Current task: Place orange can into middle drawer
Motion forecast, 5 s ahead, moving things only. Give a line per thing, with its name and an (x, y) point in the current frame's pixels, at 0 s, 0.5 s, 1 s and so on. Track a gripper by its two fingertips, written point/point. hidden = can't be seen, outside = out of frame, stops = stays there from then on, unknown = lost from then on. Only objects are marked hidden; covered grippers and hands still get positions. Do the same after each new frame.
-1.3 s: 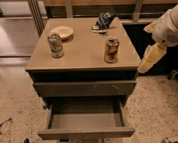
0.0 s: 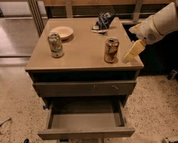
orange can: (112, 50) (112, 50) (112, 50) (112, 50) (112, 50) (112, 50) (111, 50) (111, 50) (110, 51) (112, 53) (117, 60)
robot gripper: (124, 61)/(129, 30) (119, 60)/(126, 31) (114, 58)/(122, 32) (109, 56)/(116, 31) (107, 56)/(112, 31) (107, 58)/(110, 32) (106, 56)/(110, 35) (105, 53)/(108, 38) (105, 53)/(107, 40) (106, 56)/(108, 42) (111, 64)/(113, 48)

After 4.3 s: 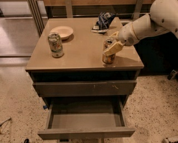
orange can: (110, 51) (115, 58) (118, 66) (118, 75) (119, 84) (112, 101) (112, 104) (109, 109) (103, 111) (97, 114) (95, 116)
robot gripper: (104, 54)/(107, 40) (109, 62)/(111, 46) (111, 71)/(112, 55) (112, 81)/(112, 64) (112, 90)/(112, 74) (107, 107)/(107, 91) (107, 111)/(106, 94) (104, 115)/(103, 100) (98, 118)/(98, 103) (93, 120)/(92, 106) (91, 122)/(90, 109)

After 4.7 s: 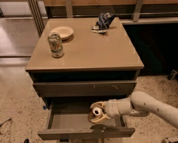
orange can: (95, 115) (95, 117) (94, 118) (94, 118) stops
robot gripper: (91, 121)/(91, 107) (91, 123)/(90, 110) (91, 125)/(90, 112) (91, 124)/(90, 112) (91, 121)/(90, 109) (91, 121)/(91, 110) (92, 121)/(91, 110) (92, 121)/(91, 110) (92, 121)/(91, 110) (92, 121)/(91, 110) (93, 124)/(93, 105)

